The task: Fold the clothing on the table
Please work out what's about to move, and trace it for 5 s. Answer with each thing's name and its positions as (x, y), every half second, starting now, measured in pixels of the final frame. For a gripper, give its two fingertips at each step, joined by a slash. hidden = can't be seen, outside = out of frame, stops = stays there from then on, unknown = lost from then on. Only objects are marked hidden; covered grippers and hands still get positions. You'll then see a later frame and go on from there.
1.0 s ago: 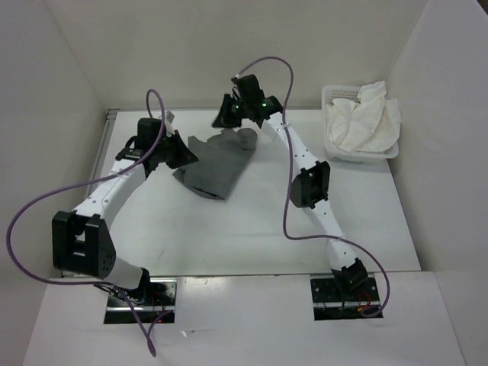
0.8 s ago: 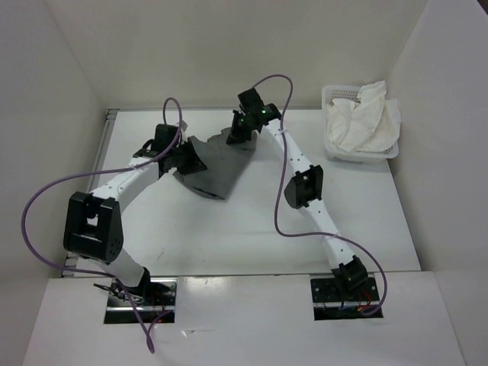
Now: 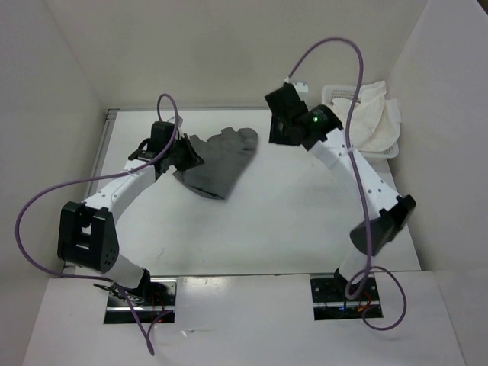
gray folded garment: (217, 163) (217, 163) (217, 163) (232, 172) (235, 197) (233, 197) (233, 197) (233, 197) (238, 201) (243, 207) (249, 212)
robot's left gripper: (203, 161)/(203, 161) (204, 163)/(204, 163) (228, 154)/(228, 154) (242, 172)/(242, 172) (237, 201)/(237, 201) (217, 174)/(228, 174) (213, 185)/(225, 185) (213, 187)/(224, 187) (212, 189)/(223, 189) stops
robot's right gripper: (276, 138)/(287, 139) (254, 192)/(268, 194) (259, 179)/(272, 180) (289, 164)/(302, 168) (285, 178)/(298, 182) (261, 204)/(274, 206) (247, 181)/(259, 182) (244, 190)/(256, 191) (241, 196)/(241, 196) (249, 184)/(249, 184) (254, 229)/(257, 230)

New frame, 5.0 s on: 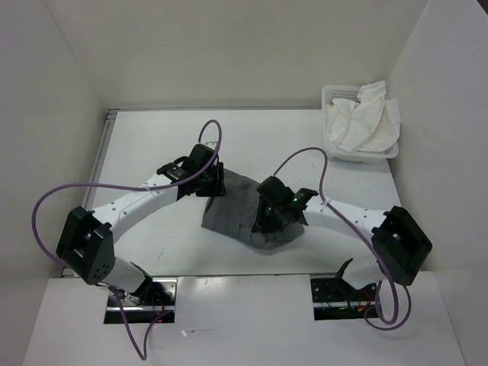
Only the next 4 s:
gray folded garment: (249, 212) (249, 212) (250, 214) (251, 218) (253, 217) (257, 199) (233, 180) stops
robot's left gripper: (214, 192)/(225, 192) (217, 192)/(228, 192) (218, 192)/(229, 192) (217, 191)/(230, 190) (243, 216)/(243, 216) (245, 201)/(245, 201) (223, 183)/(223, 183) (185, 149)/(206, 146) (161, 187)/(181, 182)
robot's right gripper: (254, 230)/(257, 230) (269, 222)/(269, 222) (266, 230)/(266, 230) (262, 209)/(262, 209) (308, 206)/(308, 206) (310, 207)/(310, 207) (309, 208)/(309, 208) (314, 193)/(315, 193) (319, 195)/(321, 197)

